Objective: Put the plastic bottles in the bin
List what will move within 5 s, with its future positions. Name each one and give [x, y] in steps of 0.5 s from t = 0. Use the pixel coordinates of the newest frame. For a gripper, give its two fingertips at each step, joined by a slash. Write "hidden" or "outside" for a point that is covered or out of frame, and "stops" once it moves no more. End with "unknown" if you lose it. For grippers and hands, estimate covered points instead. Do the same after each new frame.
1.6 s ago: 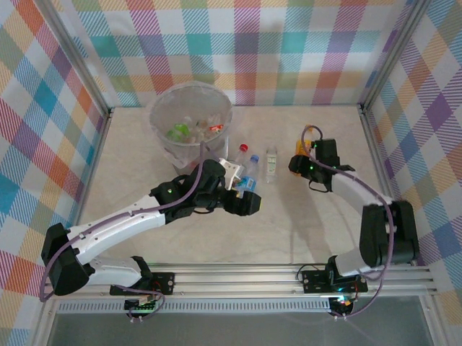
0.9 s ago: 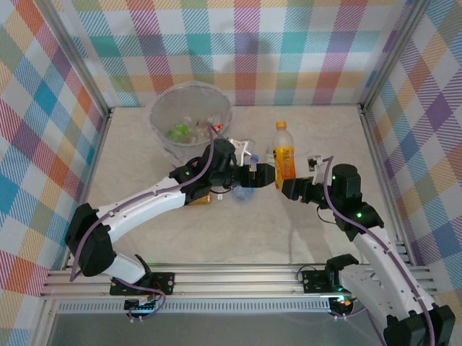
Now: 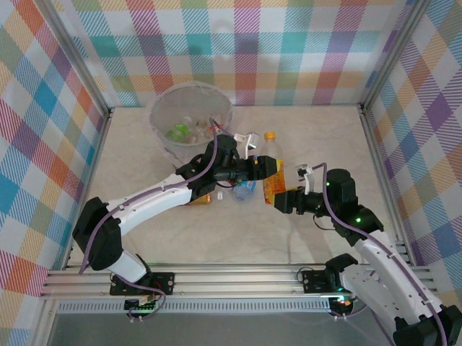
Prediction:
orange juice bottle: [273, 169] [247, 137] [222, 105] [197, 104] [186, 111] [183, 118] [187, 126] [190, 129] stops
robot's left gripper: [270, 167]/[279, 166] [256, 148]/[265, 147] [216, 102]/[230, 105] [188, 96]/[204, 100] [179, 104]/[195, 108] [177, 110]/[193, 117] [176, 114]/[195, 123] [178, 109]/[201, 116] [191, 116]/[214, 118] [210, 173]/[226, 180] [212, 183]/[227, 191]
robot's right gripper: [270, 197]/[278, 194] [266, 199]/[279, 192] [268, 192]/[277, 182] [254, 199]/[265, 188] [253, 199]/[265, 187] [253, 198]/[265, 187] [252, 197]/[265, 187] [253, 193]/[268, 184] [261, 183]/[283, 179] [266, 174]/[286, 174] [265, 170]/[283, 172]

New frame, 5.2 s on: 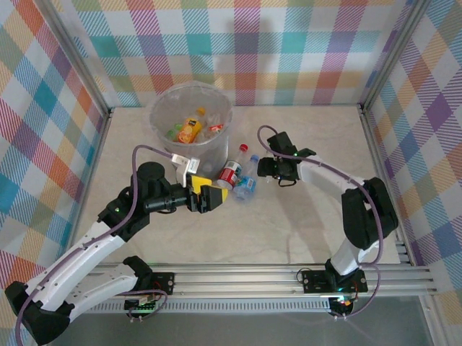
clear bottle with white label: [271, 164] [271, 164] [271, 164] [272, 162] [260, 172] [248, 183] [247, 186] [244, 181] [228, 155] [205, 117] hidden
robot's left gripper: [212, 183]/[227, 192] [215, 185]/[229, 195] [218, 186]/[232, 196] [221, 181]/[238, 182] [237, 179]/[251, 176] [240, 172]/[251, 170] [239, 169]/[246, 168] [238, 167]/[243, 166] [216, 136]/[226, 138] [193, 91]/[207, 95] [186, 81]/[199, 88]
robot's right gripper: [264, 170]/[282, 172] [263, 170]/[280, 173] [266, 171]/[280, 172] [268, 177]/[282, 177] [261, 190]/[270, 187] [256, 198]/[259, 197] [257, 203]/[258, 200] [256, 206]/[259, 202] [262, 197]/[268, 186] [250, 197]/[263, 178] [228, 205]/[248, 179]

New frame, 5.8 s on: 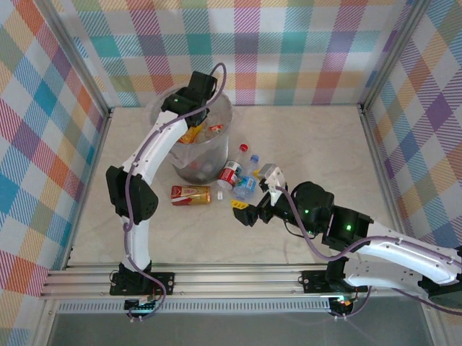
robot's left gripper: [184, 99]/[194, 108] [184, 99]/[203, 113] [188, 95]/[214, 104] [207, 136]/[228, 144] [213, 181]/[231, 191] [202, 183]/[221, 195] [202, 181]/[221, 193] [202, 181]/[221, 192] [209, 180]/[228, 186] [223, 175]/[240, 172] [235, 167]/[250, 163]
robot's right gripper: [232, 200]/[253, 175] [232, 200]/[253, 175] [236, 201]/[257, 178] [250, 191]/[274, 180] [252, 186]/[274, 185] [244, 186]/[264, 191] [236, 186]/[256, 193] [240, 186]/[256, 192] [250, 183]/[265, 185] [250, 193]/[261, 187] [248, 204]/[257, 198]

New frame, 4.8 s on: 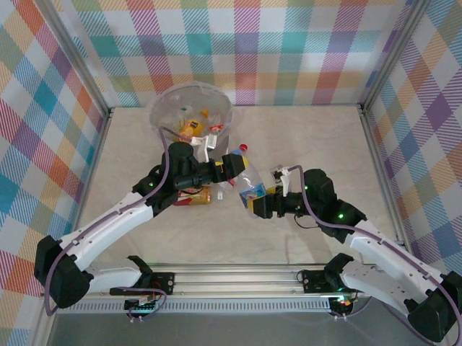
blue-label water bottle: [249, 185] [249, 184] [249, 183] [238, 158] [223, 128] [209, 98] [204, 97] [205, 102] [207, 105] hidden hidden
robot's left gripper: [232, 167]/[247, 163] [240, 171]/[253, 167] [244, 171]/[253, 169] [242, 162]/[252, 162] [223, 122]/[238, 126] [198, 81]/[217, 87] [197, 77]/[215, 84] [202, 80]/[219, 93] [204, 83]/[216, 97] [199, 78]/[209, 92] [199, 82]/[209, 98]
robot's right gripper: [248, 203]/[257, 196] [247, 200]/[255, 194] [245, 201]/[253, 195] [245, 202]/[256, 192] [255, 191]/[268, 174] [260, 179]/[277, 161] stops

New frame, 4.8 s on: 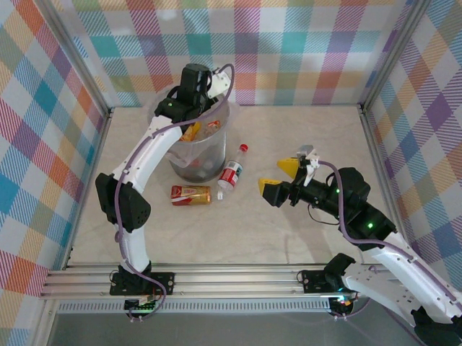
robot's left gripper: [198, 78]/[208, 93] [194, 83]/[210, 105] [185, 82]/[211, 99] [206, 97]/[230, 101] [208, 96]/[235, 104] [194, 98]/[219, 106] [186, 97]/[215, 101] [188, 108]/[216, 111] [185, 162]/[208, 168] [184, 187]/[204, 192] [188, 188]/[207, 194]
robot's right gripper: [260, 180]/[277, 163] [258, 180]/[275, 164] [258, 179]/[275, 164] [261, 180]/[277, 164] [261, 180]/[278, 165] [261, 180]/[278, 165] [261, 181]/[278, 165] [257, 180]/[276, 170] [254, 180]/[274, 176] [242, 183]/[261, 187] [227, 182]/[246, 190]

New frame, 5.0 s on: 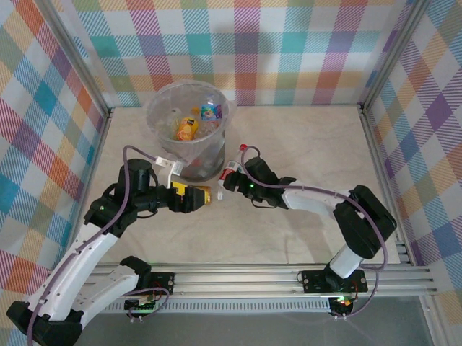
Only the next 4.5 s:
red-label water bottle: [232, 169] [232, 169] [232, 169] [242, 176] [247, 196] [249, 214] [250, 220] [254, 218] [258, 216] [252, 214]
robot's left gripper: [188, 188]/[207, 194] [188, 188]/[207, 194] [188, 188]/[207, 195] [194, 191]/[212, 197] [207, 193]/[225, 200] [210, 191]/[228, 200] [208, 186]/[227, 196] [208, 187]/[227, 198] [217, 190]/[235, 203] [232, 192]/[248, 209]
robot's right gripper: [227, 182]/[246, 190] [220, 178]/[238, 186] [222, 178]/[237, 185] [235, 183]/[248, 186] [248, 210]/[261, 206] [249, 232]/[263, 227] [252, 236]/[270, 227] [262, 238]/[286, 230] [279, 228]/[306, 226] [278, 216]/[304, 219]

